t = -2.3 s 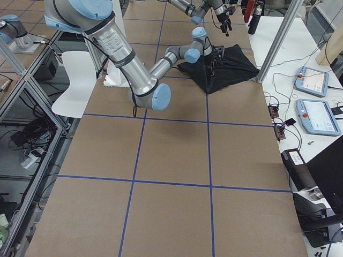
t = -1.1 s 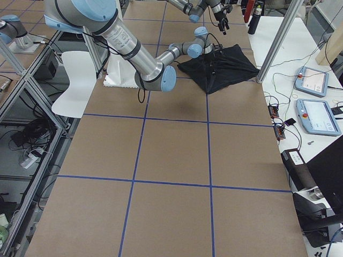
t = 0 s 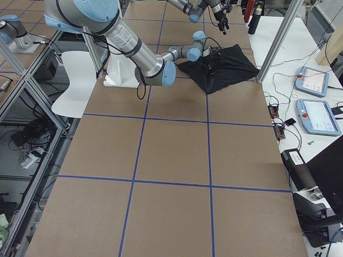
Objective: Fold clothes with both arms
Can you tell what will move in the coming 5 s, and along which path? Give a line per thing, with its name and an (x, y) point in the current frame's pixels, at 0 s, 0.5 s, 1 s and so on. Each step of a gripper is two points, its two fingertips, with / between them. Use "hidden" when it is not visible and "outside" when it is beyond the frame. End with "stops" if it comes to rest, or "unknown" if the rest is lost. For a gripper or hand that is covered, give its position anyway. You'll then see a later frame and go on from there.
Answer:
robot's right gripper: (211, 72)/(213, 76) (212, 73)/(212, 74) (214, 74)/(214, 74) (213, 84)/(213, 84) (205, 90)/(205, 90) (201, 89)/(201, 91) (204, 83)/(202, 92) (205, 84)/(202, 93) (208, 85)/(204, 93) (206, 88)/(206, 90) (197, 86)/(197, 87)

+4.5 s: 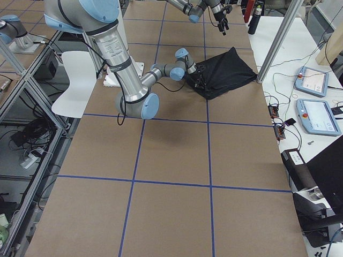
black t-shirt: (221, 74) (216, 74) (211, 74) (206, 74) stops
robot's left gripper: (228, 31)/(225, 36) (228, 31)/(225, 36) (228, 31)/(225, 36) (228, 31)/(225, 36) (225, 31)/(222, 35) (203, 40)/(200, 41) (184, 48)/(183, 49) (173, 54)/(173, 57) (167, 59)/(167, 62) (167, 61)/(167, 63) (170, 60)/(170, 60)
robot's right gripper: (206, 89)/(205, 90) (196, 86)/(196, 86) (182, 80)/(181, 80) (180, 74)/(179, 76) (185, 67)/(183, 75) (185, 72)/(184, 82) stops

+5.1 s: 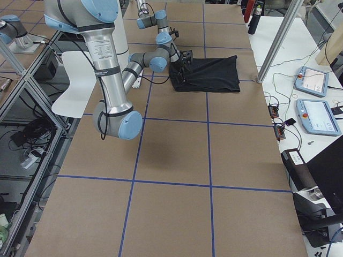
black t-shirt: (206, 74) (206, 74) (206, 74) (206, 74) (206, 74) (206, 74) (207, 74) (207, 74) (207, 74) (197, 74) (190, 75)
robot's left gripper: (171, 59)/(171, 60) (171, 58)/(171, 58) (171, 58)/(171, 58) (171, 58)/(171, 58) (171, 58)/(171, 58) (171, 58)/(171, 58) (171, 58)/(171, 58) (171, 58)/(171, 58) (170, 54)/(170, 54) (165, 44)/(165, 44) (172, 41)/(172, 41)
robot's right gripper: (186, 72)/(185, 83) (188, 71)/(184, 81) (185, 71)/(179, 80) (183, 73)/(176, 81) (181, 74)/(173, 82) (181, 74)/(173, 81) (181, 74)/(177, 77) (182, 74)/(181, 75) (182, 73)/(182, 74) (168, 64)/(168, 65) (171, 60)/(170, 61)

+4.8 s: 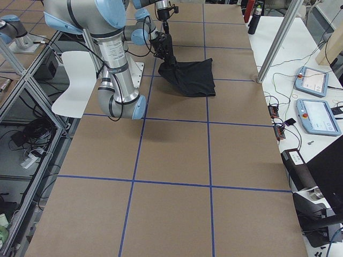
black t-shirt: (189, 74) (194, 76) (199, 77) (205, 79) (207, 79) stops
robot's left gripper: (168, 42)/(168, 42) (183, 41)/(183, 41) (199, 48)/(199, 48) (211, 54)/(211, 54) (213, 52)/(214, 55) (212, 46)/(212, 51) (210, 38)/(208, 43) (205, 19)/(201, 25) (202, 13)/(200, 19) outside outside
robot's right gripper: (166, 60)/(166, 61) (183, 59)/(182, 60) (201, 64)/(200, 65) (214, 70)/(214, 71) (221, 67)/(218, 73) (223, 64)/(220, 73) (222, 72)/(221, 81) (216, 92)/(218, 102) (205, 126)/(210, 140) (186, 162)/(189, 181) (181, 170)/(184, 189)

